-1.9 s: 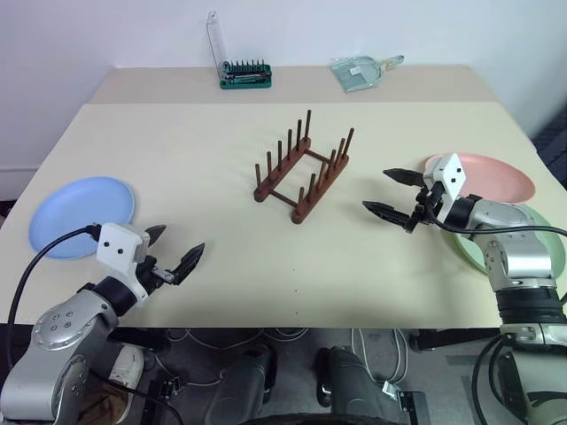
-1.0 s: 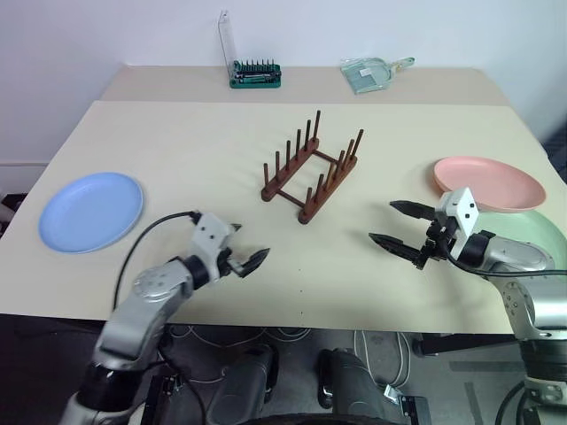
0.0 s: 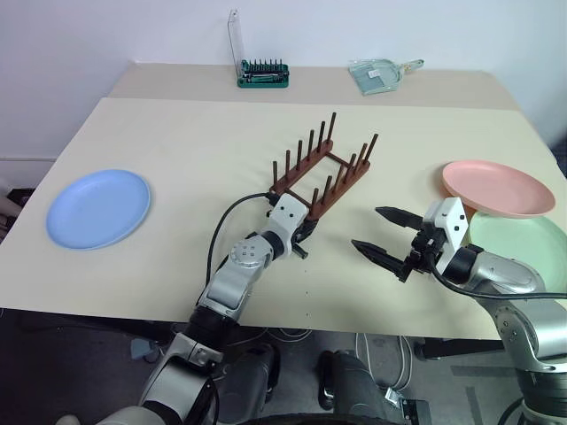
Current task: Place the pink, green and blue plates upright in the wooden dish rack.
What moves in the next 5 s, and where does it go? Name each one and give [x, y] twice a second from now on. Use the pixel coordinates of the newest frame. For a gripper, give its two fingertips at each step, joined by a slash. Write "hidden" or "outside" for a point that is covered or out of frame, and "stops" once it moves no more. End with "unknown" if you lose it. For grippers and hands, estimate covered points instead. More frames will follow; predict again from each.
wooden dish rack: [321, 174] [330, 198] [347, 220] [344, 218] [344, 212] [344, 204] stops
pink plate: [498, 189] [498, 189] [496, 188] [490, 185] [488, 184] [487, 183] [486, 183] [487, 179] [484, 174] [457, 115] [429, 92]
green plate: [529, 254] [529, 254] [526, 251] [520, 248] [518, 246] stops
blue plate: [98, 210] [98, 210] [96, 211] [91, 213] stops
left gripper: [306, 213]/[318, 220] [298, 232]/[305, 244] [298, 239]/[303, 264] [298, 264]/[301, 282] [298, 256]/[303, 271] [299, 240]/[306, 253] [287, 239]/[294, 252] [291, 244]/[296, 258] [292, 250]/[297, 264] [290, 244]/[296, 259] [289, 238]/[295, 253]
right gripper: [375, 209]/[351, 240] [409, 234]/[385, 266] [412, 247]/[389, 280] [400, 265]/[395, 275] [391, 257]/[389, 262] [383, 242]/[381, 247] [441, 189]/[419, 220] [452, 182]/[431, 209] [449, 185]/[442, 195] [447, 121]/[442, 125] [443, 82]/[439, 84]

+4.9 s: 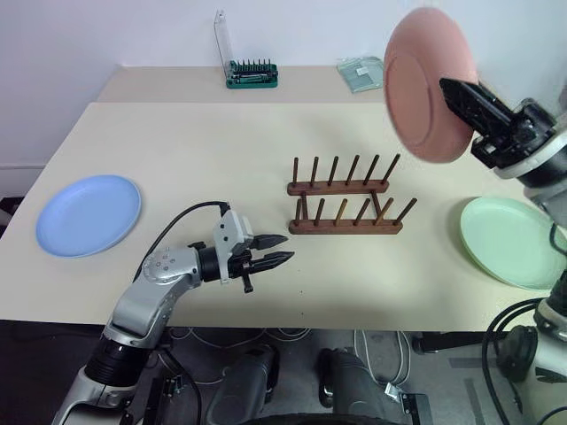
pink plate: [431, 85] [422, 120] [414, 155] [408, 169] stops
green plate: [516, 243] [516, 243] [516, 243] [516, 243] [515, 241] [530, 192] [555, 112] [487, 40] [396, 78] [370, 136] [370, 160]
left gripper: [289, 238]/[295, 253] [289, 236]/[296, 251] [290, 233]/[296, 248] [290, 234]/[297, 249] [293, 238]/[299, 253] [296, 241]/[302, 256] [300, 243]/[305, 259] stops
right gripper: [444, 79]/[439, 81] [440, 96]/[435, 98] [436, 113]/[431, 116] [454, 140]/[440, 145] [496, 197]/[465, 216] [526, 186]/[498, 205] [550, 130]/[536, 138] [507, 43]/[500, 46] [421, 65]/[415, 67] [385, 118]/[380, 120] [383, 135]/[377, 137]

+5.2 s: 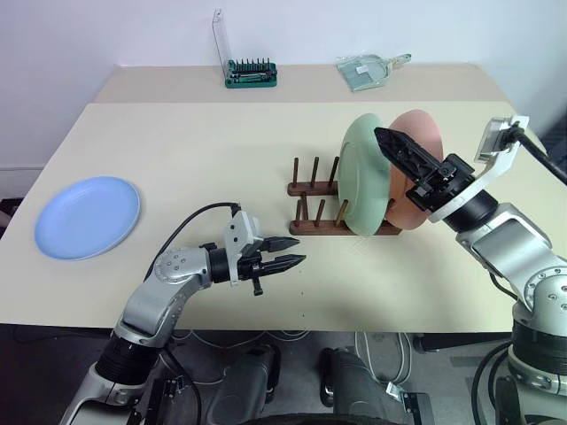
pink plate: [408, 169] [408, 169] [411, 171] [416, 173] [416, 173] [416, 173] [412, 171] [404, 169] [403, 169] [401, 168] [395, 167]
green plate: [364, 174] [361, 170] [363, 170] [367, 171] [367, 171] [367, 171] [364, 171] [359, 169] [359, 169] [357, 168] [351, 167]
blue plate: [87, 218] [87, 218] [87, 217] [86, 214] [87, 211] [114, 211] [186, 76] [275, 70] [295, 67] [289, 64] [303, 4]
left gripper: [300, 242]/[307, 257] [300, 242]/[307, 257] [192, 159]/[230, 174] [10, 209]/[29, 227] [36, 238]/[48, 245] [61, 228]/[66, 232] [115, 80]/[121, 79] [203, 56]/[209, 54] [219, 51]/[224, 50] [149, 13]/[204, 0] [58, 62]/[120, 54]
right gripper: [383, 128]/[374, 129] [403, 100]/[379, 102] [369, 106]/[346, 157] [319, 138]/[308, 191] [314, 145]/[305, 199] [318, 148]/[307, 199] [313, 127]/[297, 186] [295, 99]/[289, 156] [283, 127]/[288, 144] [280, 128]/[283, 137] [280, 50]/[268, 60]

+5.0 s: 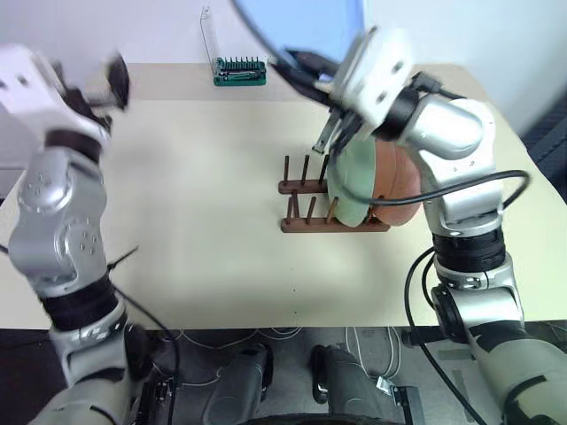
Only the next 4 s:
pink plate: [395, 167] [384, 164] [381, 164] [380, 164] [380, 164] [380, 164] [383, 164] [386, 164] [388, 165]
green plate: [351, 167] [340, 166] stops
blue plate: [303, 4] [295, 66] [296, 98] [296, 122] [295, 144] [290, 168] [292, 168] stops
left gripper: [58, 62]/[120, 54] [208, 195]/[241, 218] [210, 197]/[242, 220] [207, 200]/[240, 222] [210, 202]/[242, 224] [218, 205]/[250, 228] [208, 208]/[240, 229] [198, 210]/[230, 230] [189, 212]/[221, 232]
right gripper: [280, 50]/[268, 60] [296, 54]/[291, 56] [297, 74]/[292, 76] [299, 89]/[293, 92] [300, 97]/[292, 99] [299, 96]/[286, 97] [370, 117]/[350, 125] [442, 139]/[415, 152] [497, 165]/[464, 182]

